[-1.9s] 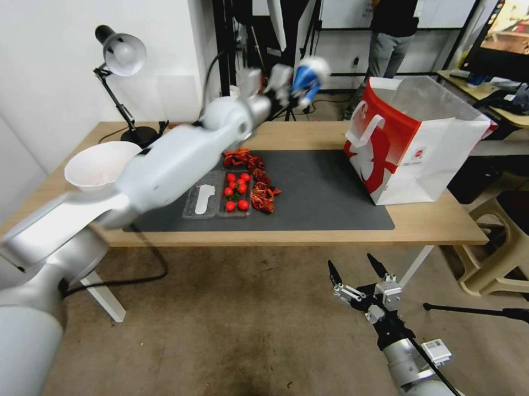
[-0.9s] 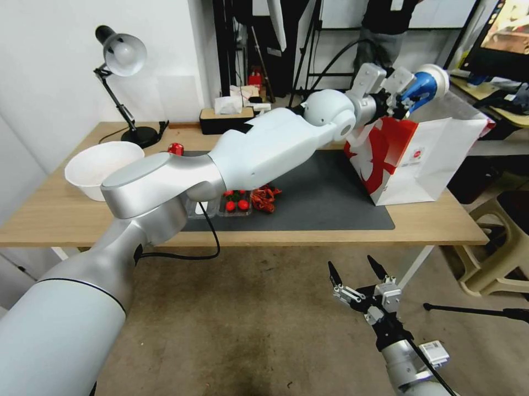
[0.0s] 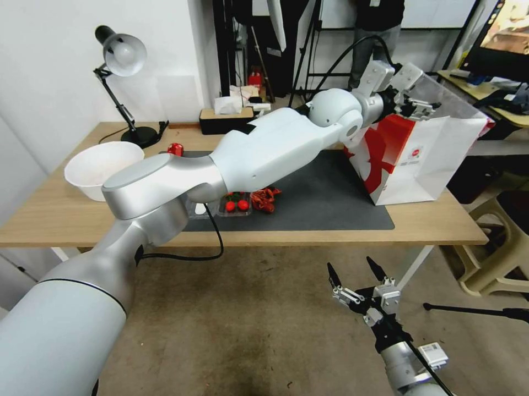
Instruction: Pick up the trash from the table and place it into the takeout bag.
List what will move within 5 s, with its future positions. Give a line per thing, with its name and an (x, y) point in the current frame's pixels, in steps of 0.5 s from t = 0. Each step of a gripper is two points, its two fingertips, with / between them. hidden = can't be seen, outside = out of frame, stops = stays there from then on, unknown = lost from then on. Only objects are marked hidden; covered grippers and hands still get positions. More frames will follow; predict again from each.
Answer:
robot's left gripper: (409, 83)/(442, 103) (346, 89)/(380, 108) (268, 130)/(300, 147) (213, 171)/(246, 184) (150, 207)/(190, 207) (130, 237)/(172, 231) (140, 198)/(179, 198) (139, 151)/(176, 151) (158, 123)/(190, 126) (165, 134)/(194, 139) (163, 147)/(191, 151)

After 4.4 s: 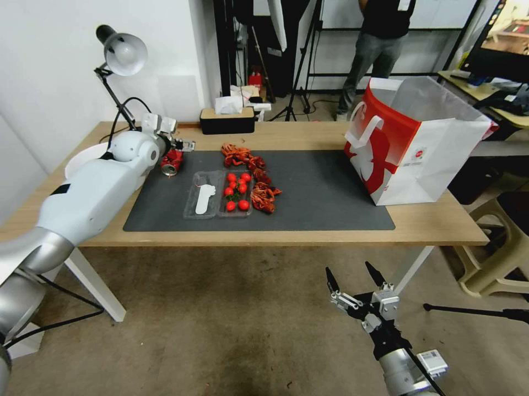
crushed red soda can: (172, 159) (172, 159) (172, 159) (172, 159) (172, 159) (183, 142) (257, 94) (336, 60) (367, 62) (398, 65) (405, 81)
robot's left gripper: (163, 131)/(192, 136) (165, 146)/(193, 150) (159, 150)/(187, 153) (158, 155)/(186, 158) (166, 158)/(187, 160) (171, 151)/(184, 152) (259, 95)/(274, 99) (378, 51)/(397, 56) (391, 57)/(410, 62) (394, 66)/(413, 72) (405, 83)/(420, 94)

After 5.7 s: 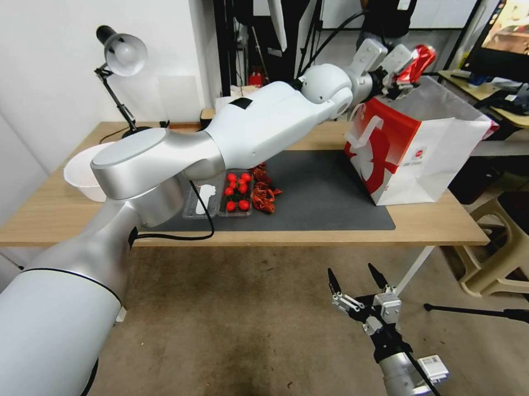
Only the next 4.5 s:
crushed red soda can: (412, 70) (428, 91) (413, 100) hidden hidden hidden hidden hidden hidden hidden
robot's left gripper: (408, 68)/(423, 80) (424, 85)/(437, 99) (410, 97)/(419, 114) (398, 83)/(415, 117) (401, 80)/(421, 114) (395, 70)/(425, 100) (331, 86)/(361, 110) (232, 109)/(269, 118) (172, 178)/(209, 181) (148, 228)/(187, 229)

